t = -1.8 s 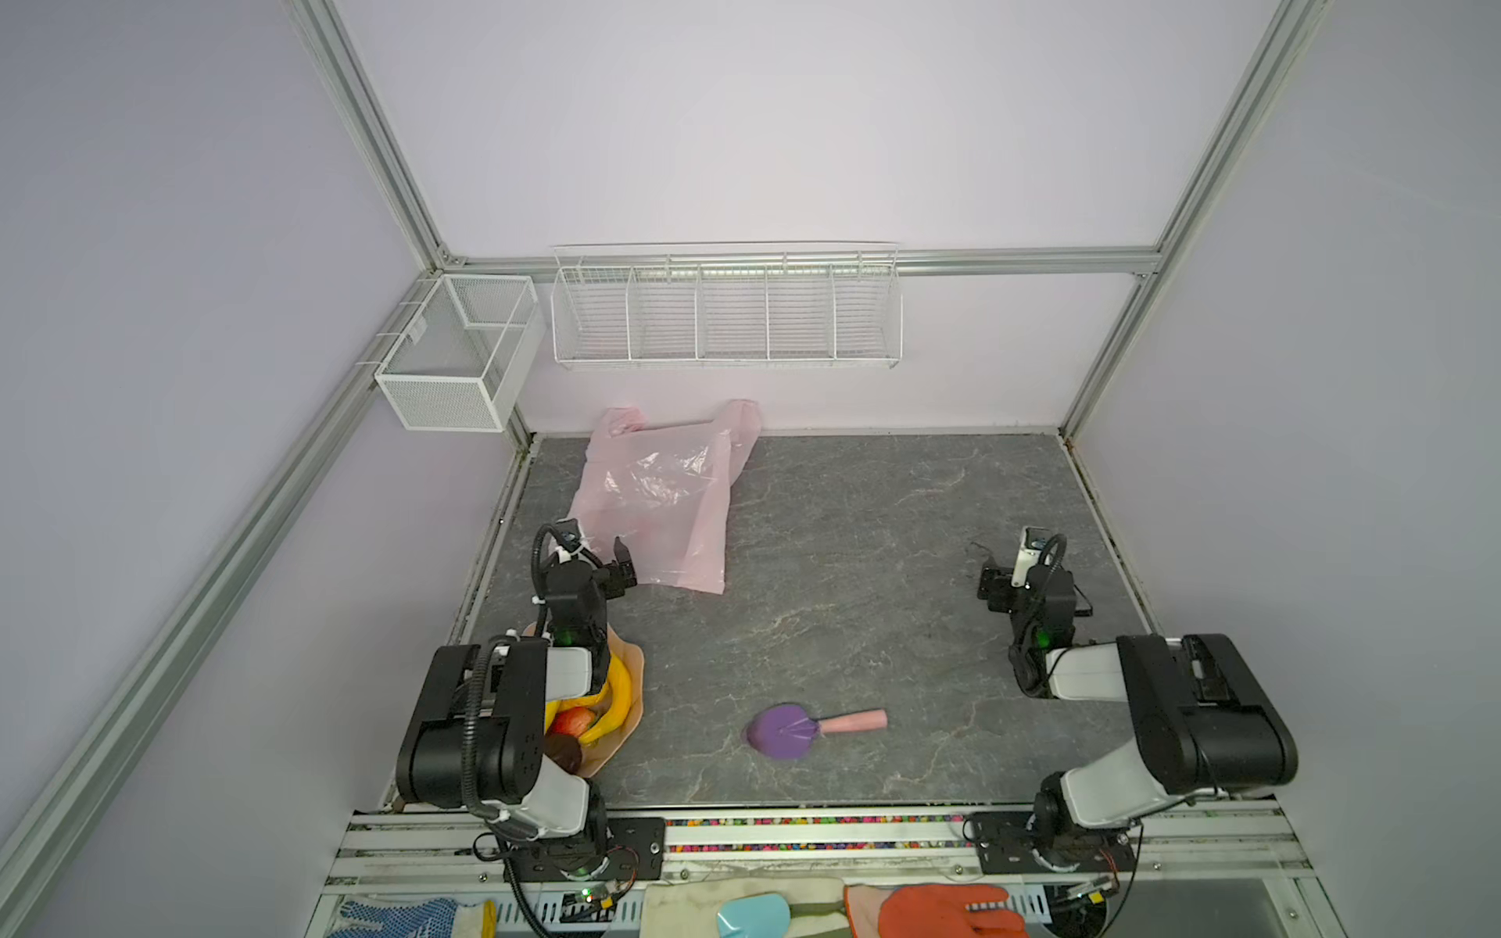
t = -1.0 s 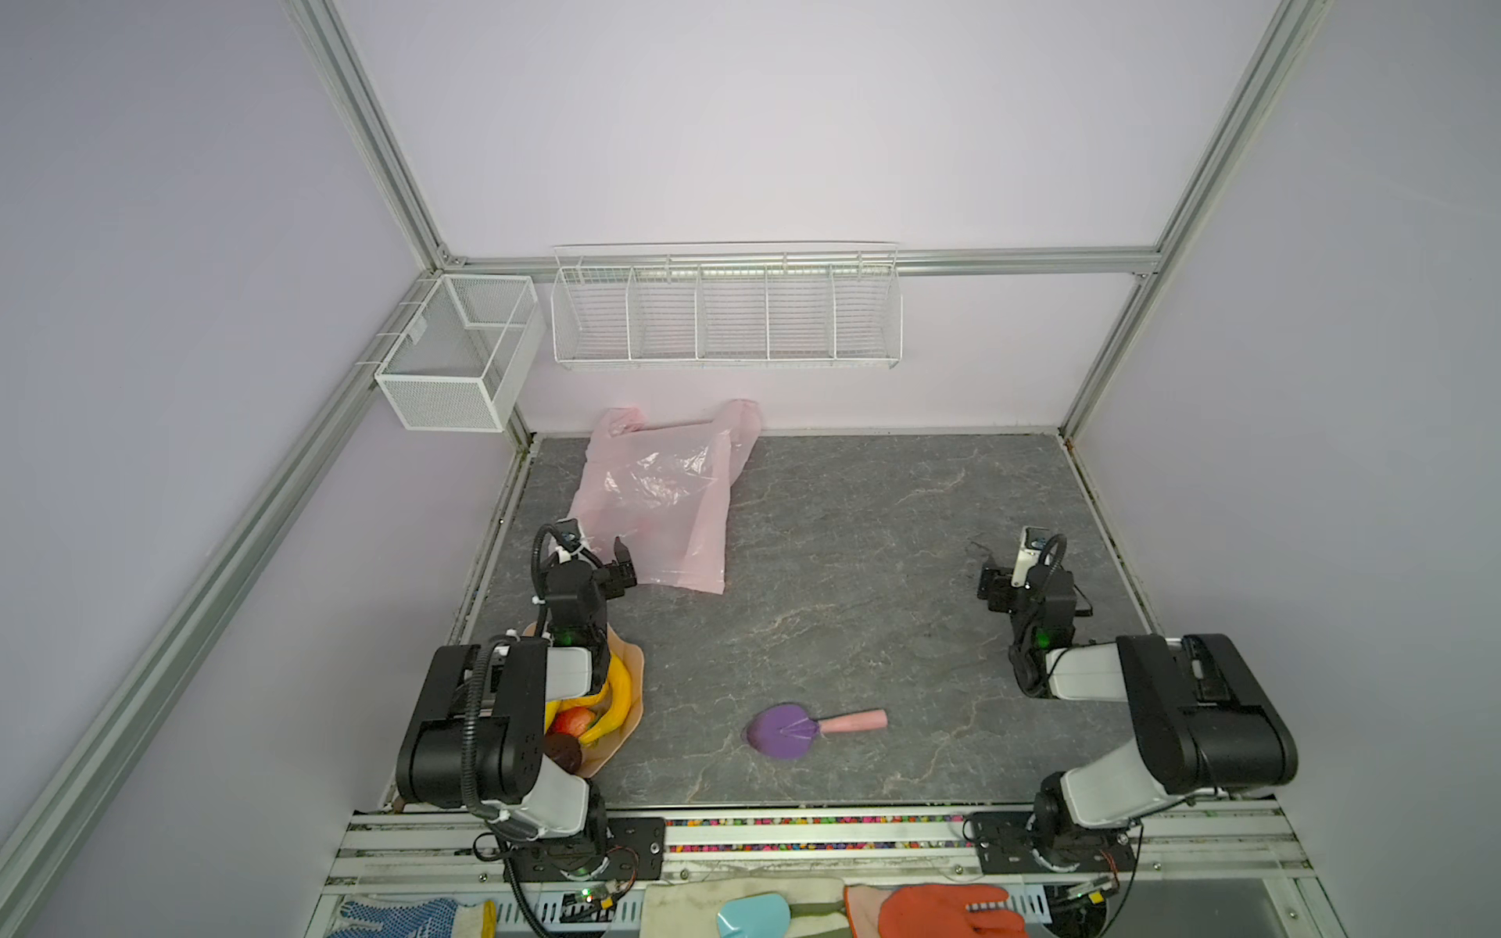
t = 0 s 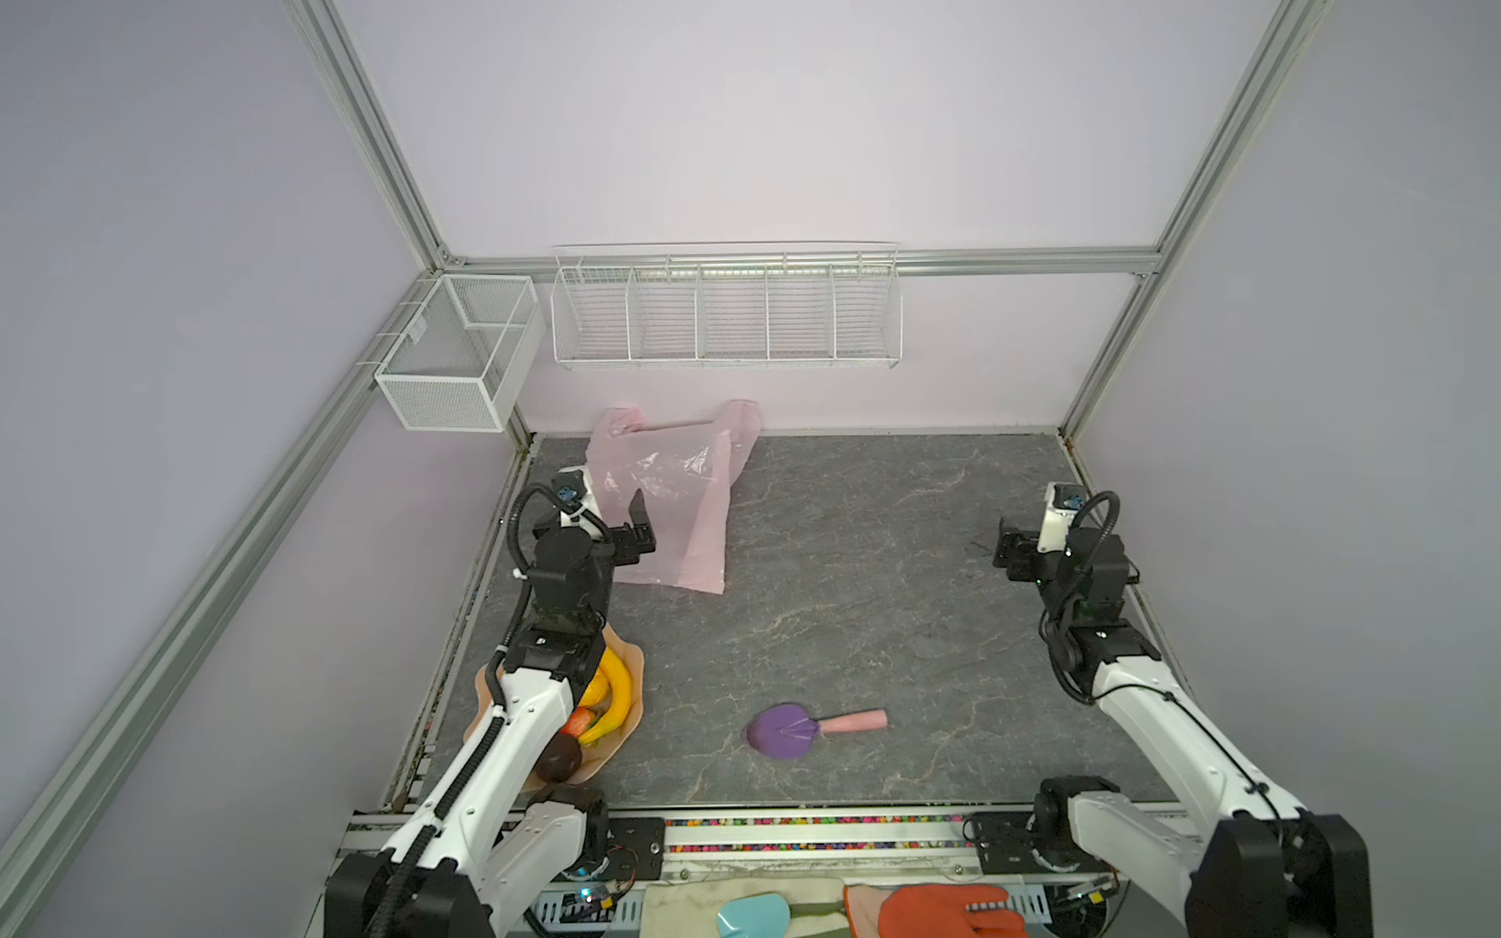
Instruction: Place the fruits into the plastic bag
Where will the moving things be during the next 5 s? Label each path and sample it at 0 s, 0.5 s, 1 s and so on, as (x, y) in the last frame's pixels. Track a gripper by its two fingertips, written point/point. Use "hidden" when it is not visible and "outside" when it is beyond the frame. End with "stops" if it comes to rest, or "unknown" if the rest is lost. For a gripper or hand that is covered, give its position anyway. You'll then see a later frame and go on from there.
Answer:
pink plastic bag: (654, 499) (654, 499) (654, 499) (654, 503) (769, 521) (812, 549) (818, 560) (821, 563) (821, 566) (829, 571) (873, 522)
left gripper: (593, 497)/(640, 490) (725, 514)/(725, 549) (742, 518)/(733, 543) (750, 537)/(736, 550) (830, 607)/(821, 616) (857, 653)/(847, 663) (873, 673)/(861, 682) (873, 676)/(861, 685) (873, 678)/(861, 688) (876, 685)/(864, 694) (852, 654)/(842, 662)
right gripper: (1001, 525)/(999, 563) (971, 553)/(980, 593) (960, 564)/(975, 604) (949, 567)/(968, 605) (970, 521)/(982, 552) (965, 509)/(987, 542) (943, 507)/(966, 539) (965, 515)/(989, 548) (945, 531)/(970, 564) (949, 534)/(959, 548) (972, 466)/(979, 475)

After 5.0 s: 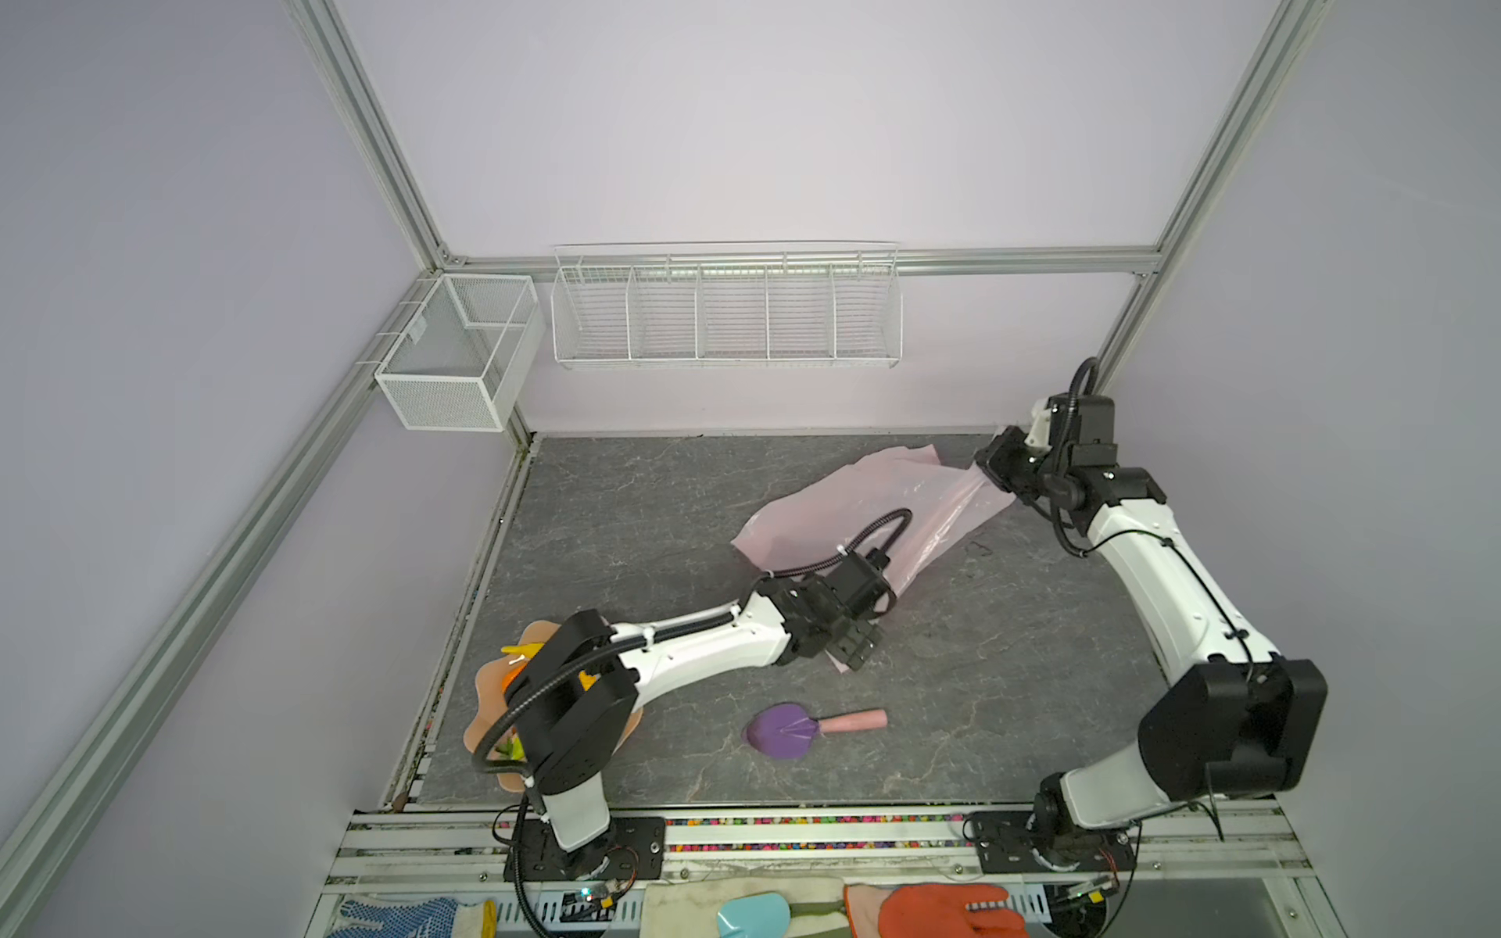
pink plastic bag: (873, 521) (873, 534) (873, 548) (859, 587) (849, 615) (849, 617) (848, 617) (844, 617) (835, 620) stops
left gripper: (861, 657)/(849, 666) (734, 612)/(742, 609) (607, 567)/(636, 553) (594, 567)/(624, 554) (605, 579)/(633, 567) (606, 589)/(635, 578) (603, 597)/(633, 585) (597, 606)/(628, 594) (608, 631)/(639, 621) (645, 657)/(678, 648) (622, 679)/(659, 668)
right gripper: (978, 460)/(985, 469) (884, 556)/(892, 565) (790, 651)/(800, 661) (782, 684)/(792, 692) (787, 664)/(802, 676) (775, 618)/(798, 637) (762, 615)/(781, 633) (755, 606)/(769, 622) (772, 586)/(781, 593) stops

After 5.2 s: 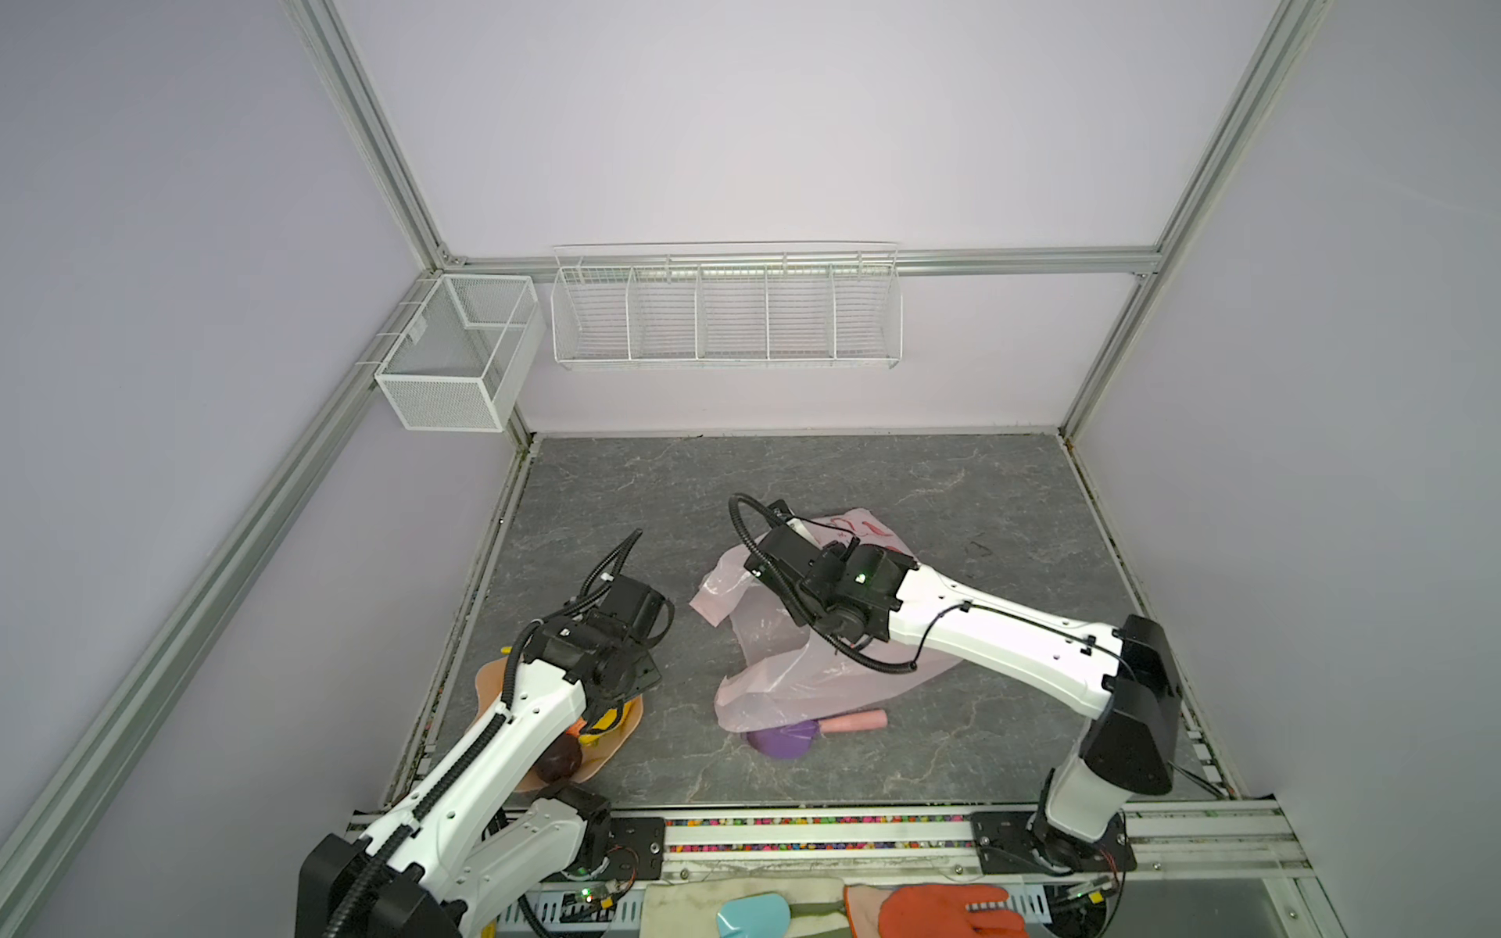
yellow banana: (615, 689) (615, 689) (616, 688) (611, 673) (606, 613) (694, 581) (746, 605) (765, 617) (793, 624) (808, 623) (826, 619)
left gripper: (612, 692)/(650, 680) (606, 700)/(638, 692) (606, 695)/(633, 688) (604, 676)/(628, 669) (606, 621)/(630, 616) (682, 609)/(707, 613) (732, 619)/(755, 626) (753, 624)/(774, 636) (780, 626)/(800, 640) (797, 625)/(816, 639) (818, 616)/(836, 633)
right gripper: (783, 582)/(793, 589) (787, 580)/(797, 587) (790, 580)/(800, 587) (794, 581)/(803, 588) (799, 579)/(808, 586) (806, 577)/(815, 584) (811, 575)/(821, 582) (816, 575)/(826, 582) (820, 574)/(829, 581) (827, 575)/(836, 582) (835, 584)/(844, 591)

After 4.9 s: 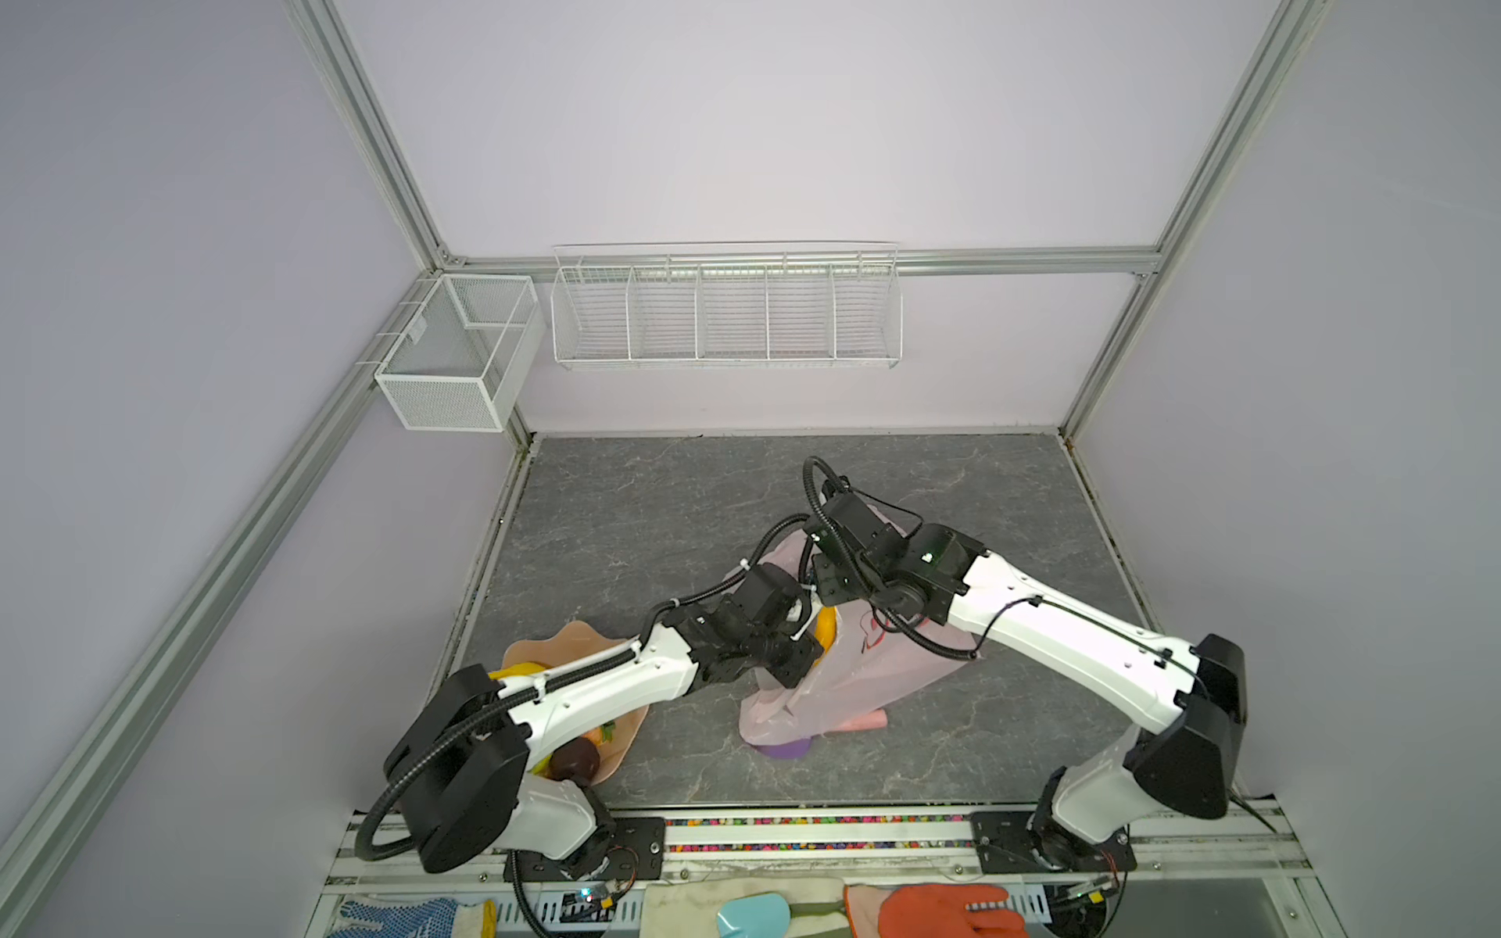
yellow banana: (823, 621) (840, 610) hidden hidden hidden hidden hidden hidden (865, 598) stops
left gripper: (814, 619)/(833, 635) (835, 605)/(849, 624) (845, 592)/(849, 628) (839, 593)/(838, 637) (783, 616)/(784, 657) (713, 650)/(727, 668) (643, 683)/(670, 680) (607, 696)/(643, 685) (596, 696)/(635, 685) stops
right gripper: (833, 584)/(842, 591) (847, 584)/(854, 593) (854, 585)/(861, 595) (857, 582)/(864, 591) stops

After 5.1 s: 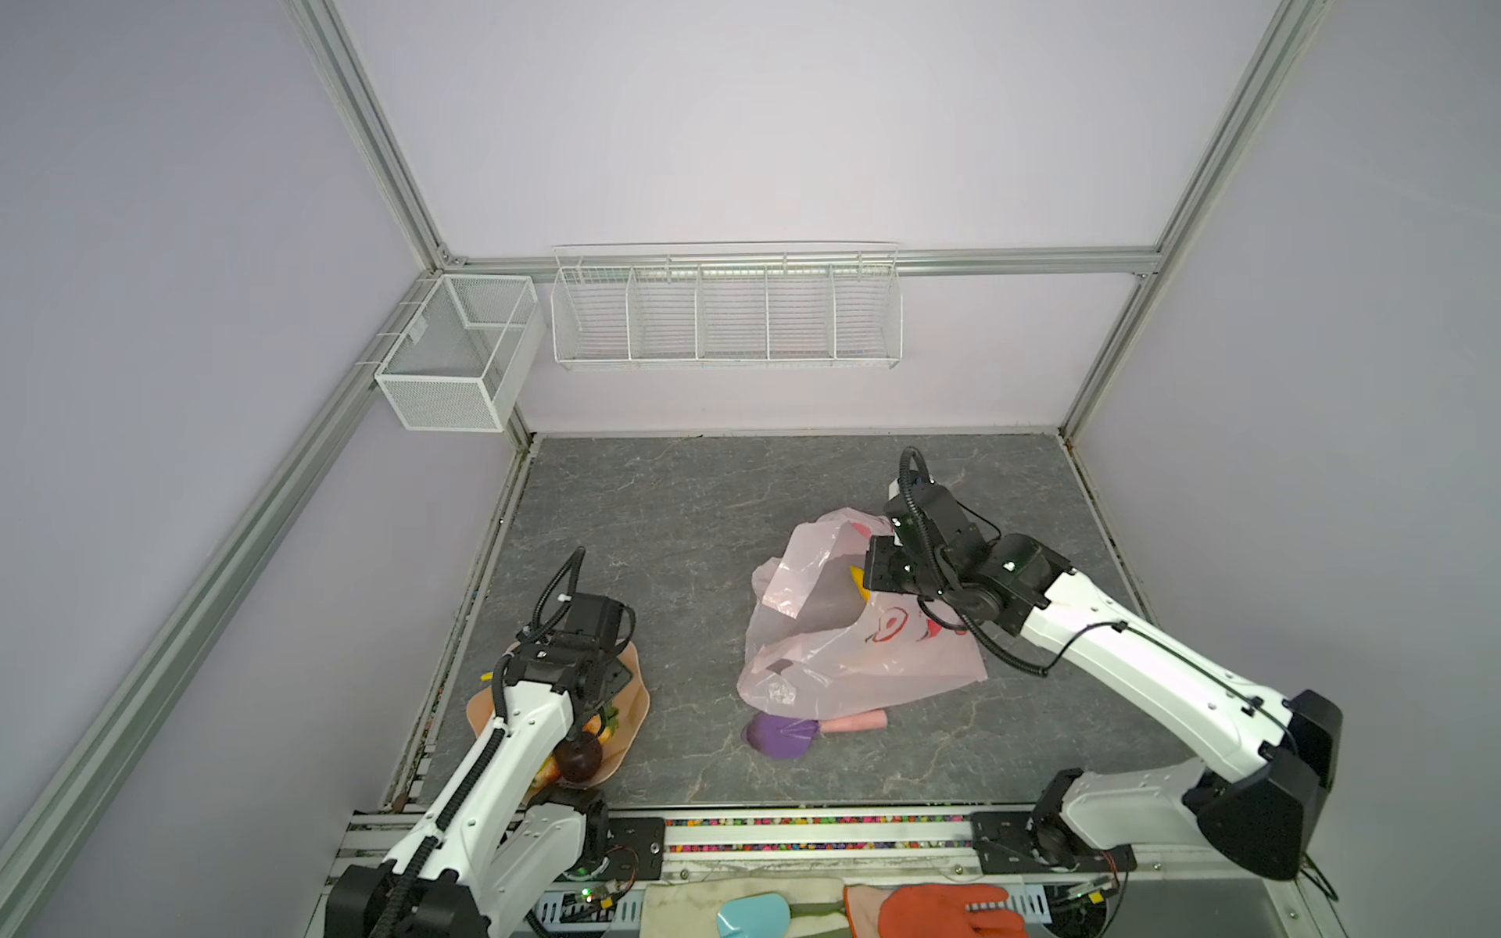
round yellow-orange fruit: hidden hidden hidden hidden (605, 633) hidden hidden hidden hidden hidden (631, 575)
left gripper: (586, 696)/(629, 682) (586, 693)/(623, 682) (584, 680)/(620, 672) (584, 647)/(622, 645) (586, 645)/(626, 643) (593, 687)/(636, 673) (590, 684)/(633, 669) (587, 681)/(631, 664) (584, 675)/(629, 657) (579, 661)/(617, 652) (615, 575)/(650, 589)

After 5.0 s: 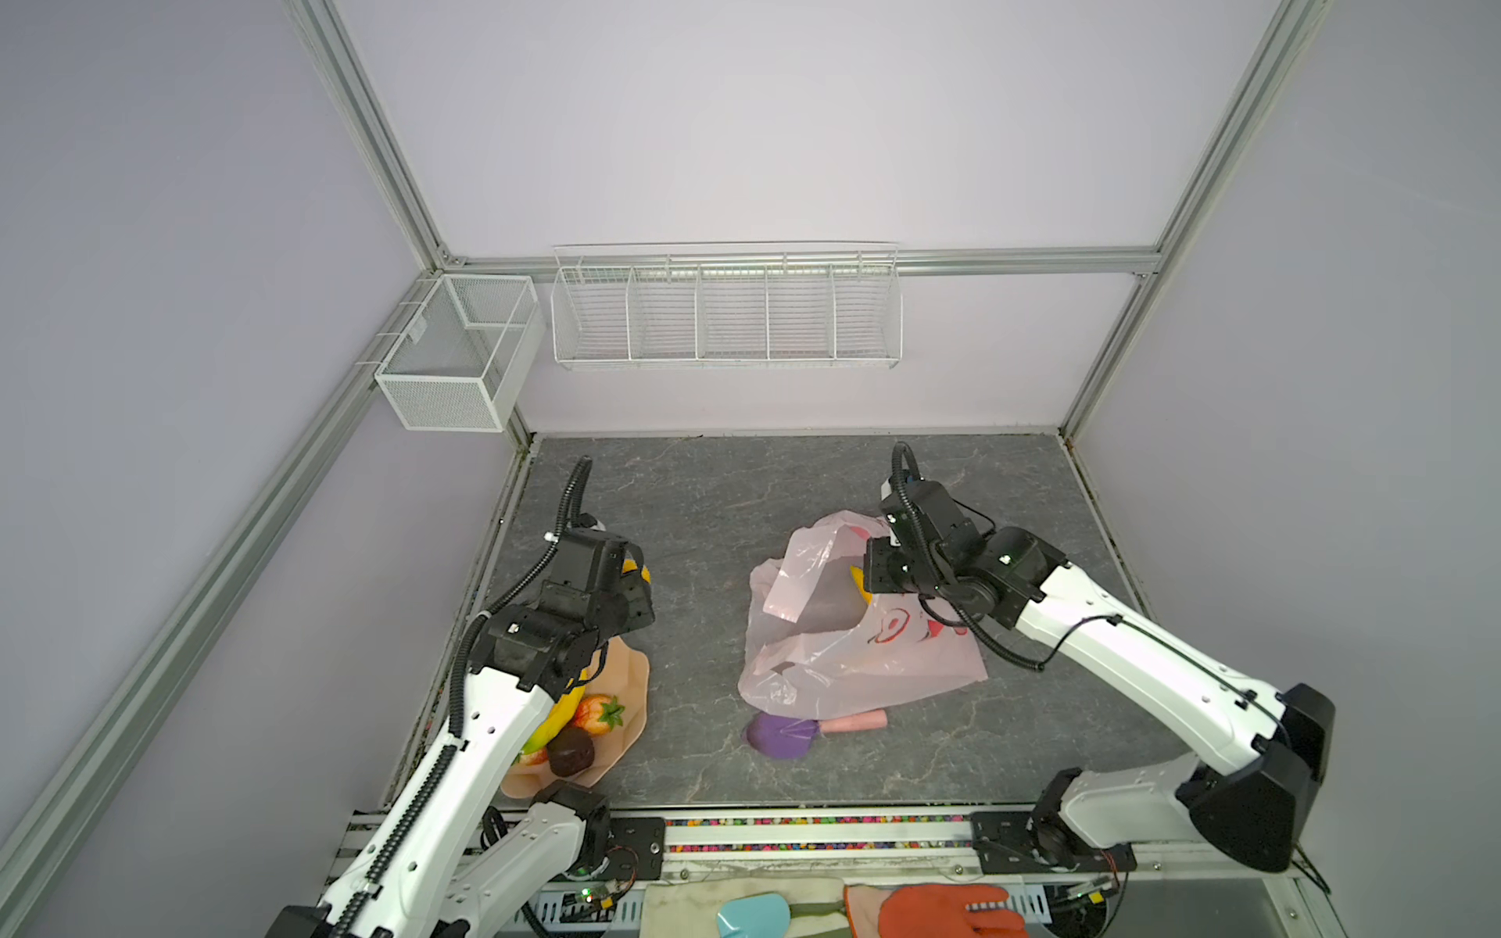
round yellow-orange fruit: (631, 575) (749, 597) (797, 619) (814, 631) (830, 617) (841, 608) (852, 599) stops
left gripper: (615, 575)/(650, 589) (739, 583)/(751, 618) (795, 600)/(795, 640) (818, 612)/(809, 650) (837, 600)/(823, 635) (853, 587)/(843, 620) (868, 574)/(863, 605) (875, 563)/(868, 600) (821, 588)/(807, 629) (735, 600)/(730, 642) (635, 631)/(662, 636)

